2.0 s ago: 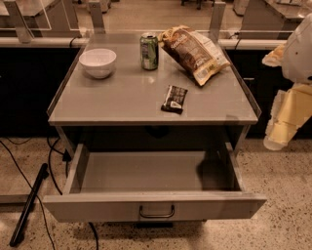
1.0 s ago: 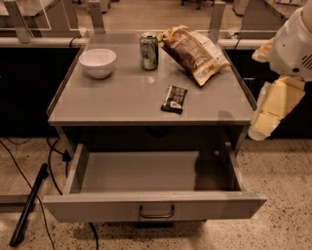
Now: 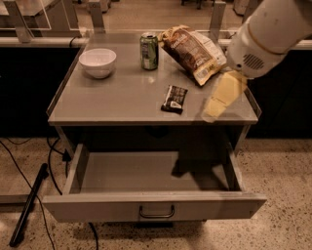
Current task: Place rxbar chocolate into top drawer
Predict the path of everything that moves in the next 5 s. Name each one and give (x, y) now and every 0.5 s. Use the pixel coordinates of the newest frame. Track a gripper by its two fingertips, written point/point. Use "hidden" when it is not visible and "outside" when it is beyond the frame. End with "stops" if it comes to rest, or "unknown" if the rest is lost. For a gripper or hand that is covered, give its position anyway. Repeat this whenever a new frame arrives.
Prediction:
robot gripper: (208, 119)/(222, 61) (197, 116)/(211, 65) (190, 116)/(203, 69) (187, 116)/(198, 73) (179, 115)/(191, 75) (170, 114)/(183, 77) (161, 113)/(175, 77) (162, 115)/(175, 79) (162, 116)/(175, 81) (162, 115)/(174, 83) (161, 113)/(170, 88)

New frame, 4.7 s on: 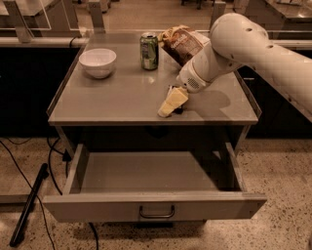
black chocolate rxbar: (175, 100) (173, 102) (173, 101) (174, 97) (174, 97) (178, 99) (182, 114) (184, 129) (183, 129) (174, 147) (169, 156)
robot gripper: (161, 114)/(173, 83) (161, 112)/(169, 90) (162, 107)/(168, 92) (163, 103)/(168, 90) (163, 103)/(168, 89) (166, 106)/(172, 89) (169, 123)/(175, 103) (171, 140)/(177, 116) (170, 140)/(176, 116) (161, 157)/(167, 131) (156, 166)/(162, 140)

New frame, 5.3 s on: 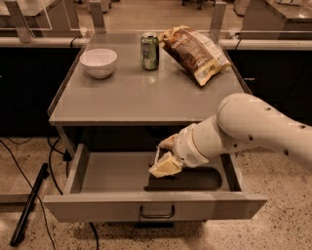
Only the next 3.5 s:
black chocolate rxbar: (165, 162) (166, 163) (163, 163) (162, 162) (164, 163) (166, 166) (165, 169) (165, 169)
robot gripper: (152, 172)/(159, 146) (153, 173)/(160, 147) (152, 172)/(158, 147) (151, 172)/(158, 147) (154, 172)/(159, 150) (155, 175)/(161, 153) stops

